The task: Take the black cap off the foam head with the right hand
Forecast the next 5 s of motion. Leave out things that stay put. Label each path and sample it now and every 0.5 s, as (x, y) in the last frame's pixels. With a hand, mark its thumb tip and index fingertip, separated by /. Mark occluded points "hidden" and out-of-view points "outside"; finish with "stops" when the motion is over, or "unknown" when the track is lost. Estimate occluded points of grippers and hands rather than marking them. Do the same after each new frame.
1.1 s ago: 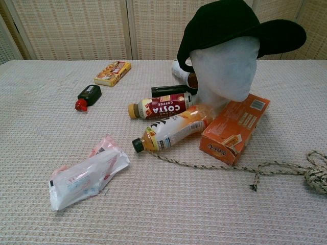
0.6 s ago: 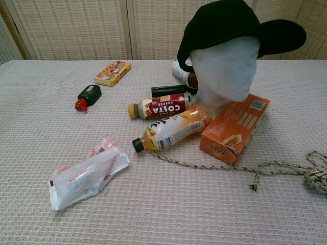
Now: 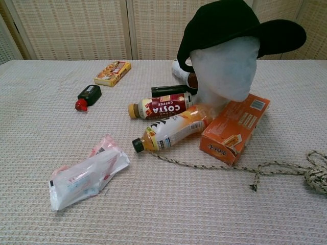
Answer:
black baseball cap: (235, 32) (235, 32) (235, 32) (241, 29) (246, 21) (251, 15) (292, 41) (306, 87) (303, 99) (305, 104) (308, 115)
black-gloved right hand: outside (314, 60)/(309, 23) (287, 50)/(274, 21) (288, 25)/(276, 2) outside outside outside outside outside outside outside

